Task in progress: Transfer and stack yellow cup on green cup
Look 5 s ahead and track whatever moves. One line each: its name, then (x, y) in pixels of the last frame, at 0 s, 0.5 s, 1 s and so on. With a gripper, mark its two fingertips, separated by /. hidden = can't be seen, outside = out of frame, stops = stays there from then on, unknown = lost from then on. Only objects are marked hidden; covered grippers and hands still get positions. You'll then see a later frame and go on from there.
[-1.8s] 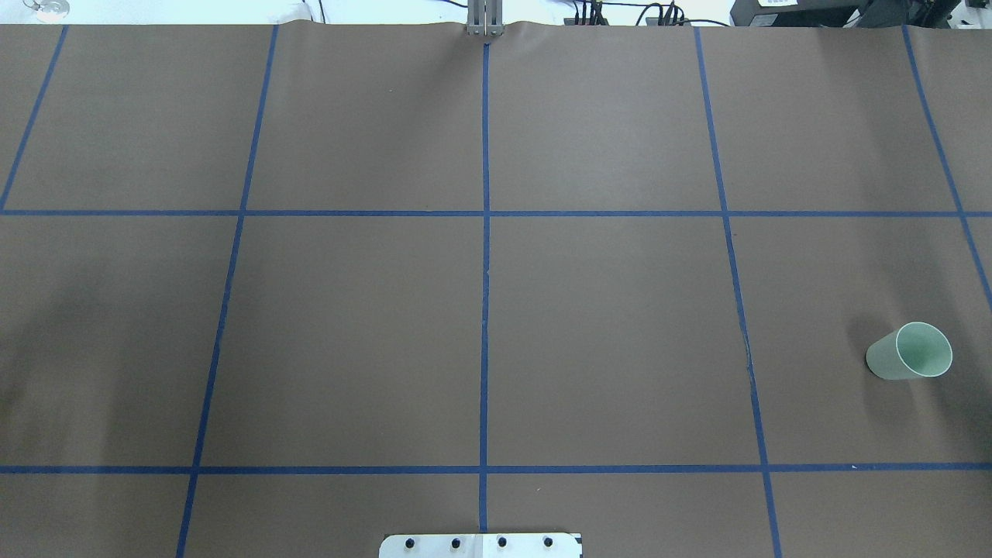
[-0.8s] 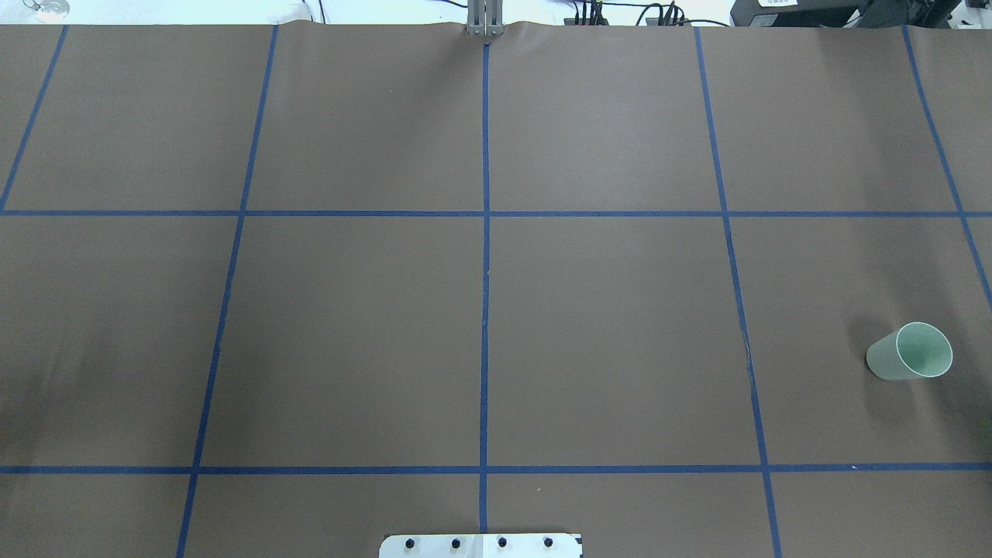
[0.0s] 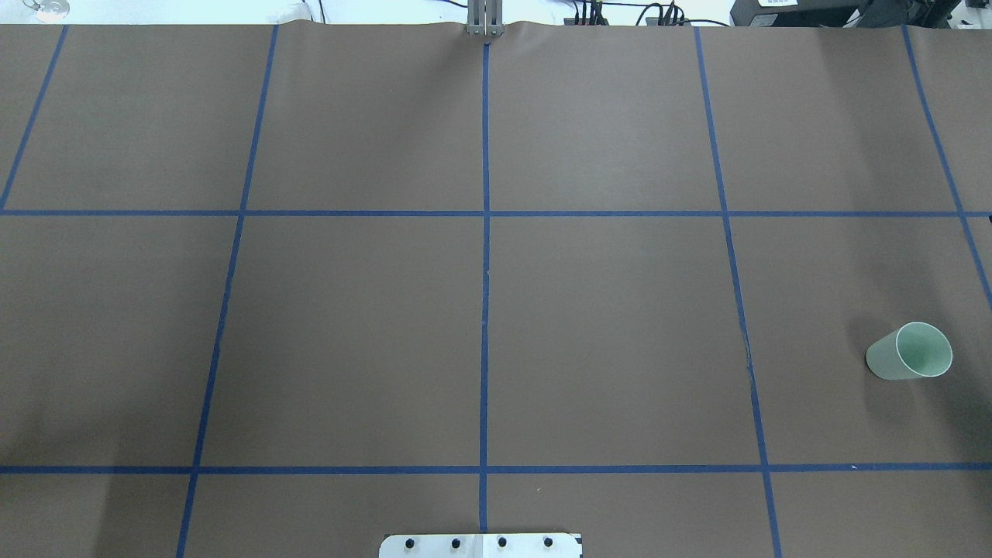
robot's right gripper: outside (984, 228)/outside (973, 233)/outside (967, 233)/outside (966, 233)/outside (966, 232)/outside (966, 232)/outside (965, 233)/outside (966, 237)/outside (961, 232)/outside (949, 217)/outside

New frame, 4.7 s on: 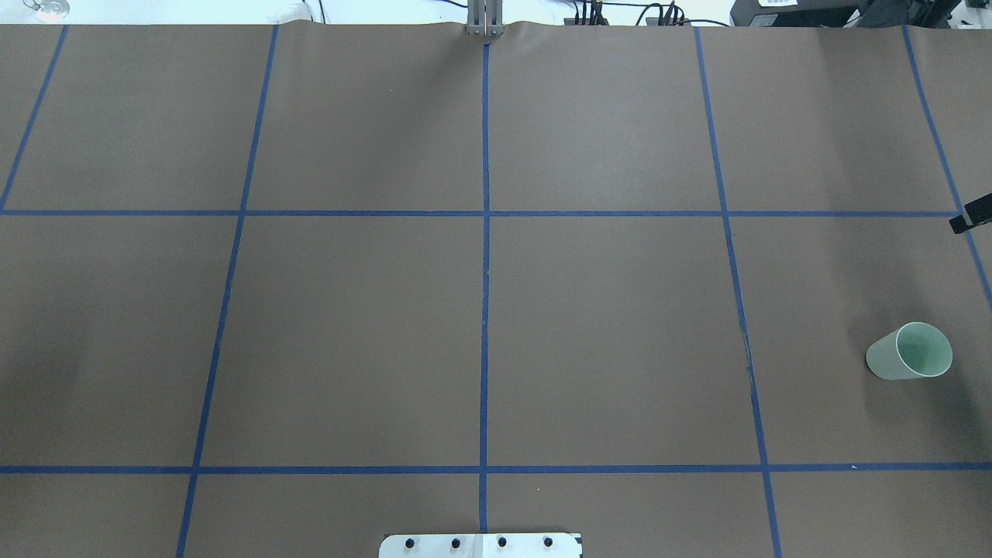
robot's right gripper: (957, 227)/outside (948, 216)/outside (943, 216)/outside (944, 218)/outside (945, 220)/outside (945, 220)/outside (944, 218)/outside stops

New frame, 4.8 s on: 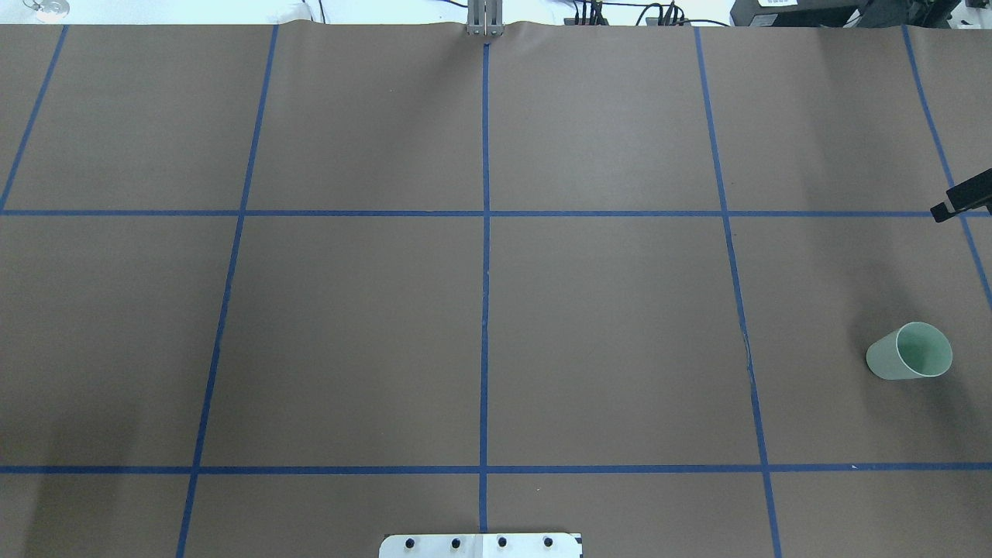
yellow cup: hidden hidden hidden hidden (79, 177) (211, 171) (351, 182) (443, 178) (498, 190) (528, 202) (548, 210)
robot's left gripper: outside outside outside outside (85, 186)/(127, 165) (249, 206)/(291, 192) (337, 203)/(379, 192) (439, 190)/(481, 184) (482, 199)/(522, 207) (522, 208)/(559, 227) (534, 210)/(568, 235)
robot's right gripper: (937, 216)/(987, 209) (936, 218)/(986, 212) (933, 217)/(982, 211) (925, 212)/(974, 204) (898, 213)/(948, 207) (840, 197)/(889, 193) (732, 175)/(784, 178) (653, 168)/(707, 174) (607, 161)/(662, 167) (579, 155)/(635, 162) (567, 167)/(623, 173)

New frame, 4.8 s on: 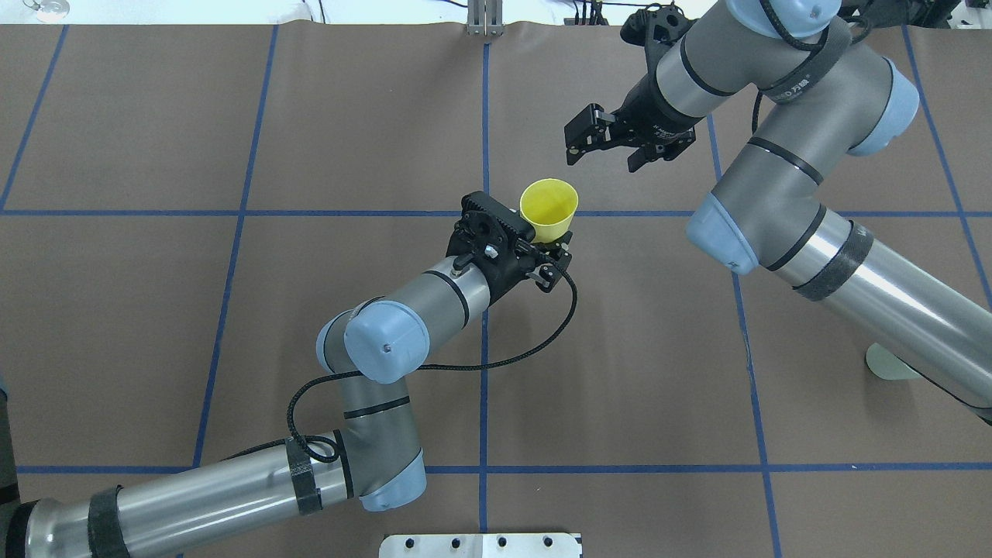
yellow cup: (549, 209) (548, 211) (547, 212) (547, 214) (546, 216) (546, 218) (547, 220) (550, 217) (578, 197) (734, 233) (891, 269)
robot's left gripper: (534, 210)/(569, 234) (533, 210)/(568, 235) (533, 209)/(568, 236) (533, 211)/(569, 238) (532, 214)/(567, 240) (532, 215)/(567, 242) (530, 216)/(569, 245) (520, 216)/(568, 252) (490, 223)/(535, 258) (430, 195)/(476, 216) (376, 157)/(422, 168)
robot's right gripper: (572, 160)/(628, 166) (561, 183)/(617, 190) (554, 213)/(607, 217) (557, 222)/(599, 225) (555, 221)/(596, 224) (559, 222)/(585, 224) (567, 222)/(570, 222) (572, 216)/(575, 216) (663, 178)/(666, 178) (817, 211)/(819, 212) (952, 264)/(955, 264)

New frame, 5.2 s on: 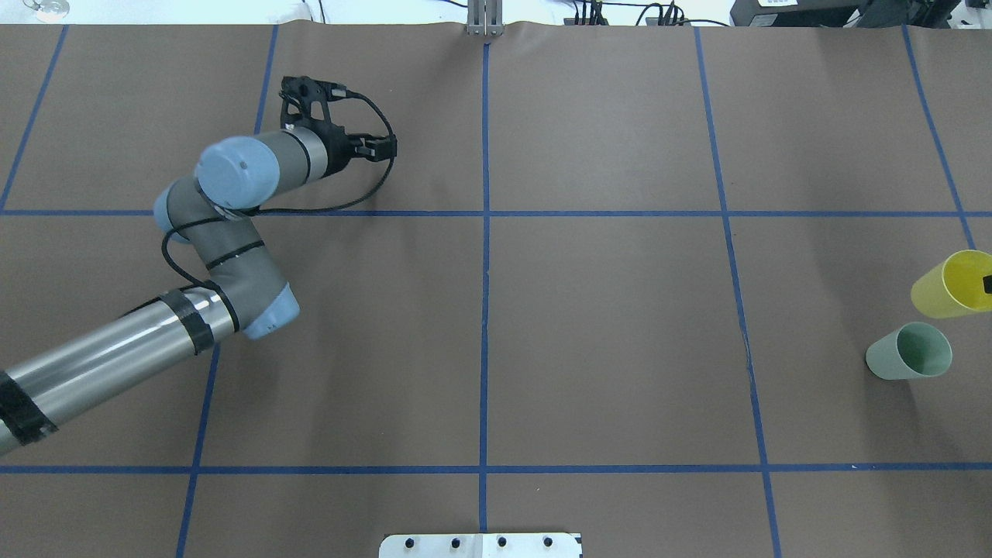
yellow cup: (956, 284) (957, 303) (955, 316) (951, 324) (947, 332) (944, 333) (939, 332) (934, 329) (925, 354) stops
robot's left gripper: (349, 133)/(395, 142) (277, 98)/(325, 103) (167, 96)/(216, 100) (111, 131)/(156, 136) (105, 132)/(151, 137) (38, 107)/(84, 123) outside outside outside outside outside
robot's right gripper: (987, 283)/(989, 283) outside (990, 311)/outside (976, 323)/(979, 323) (980, 332)/(982, 332) (977, 334)/(980, 334) (966, 330)/(968, 330) (960, 325)/(962, 326) (942, 323)/(983, 324) (946, 298)/outside (990, 232)/outside

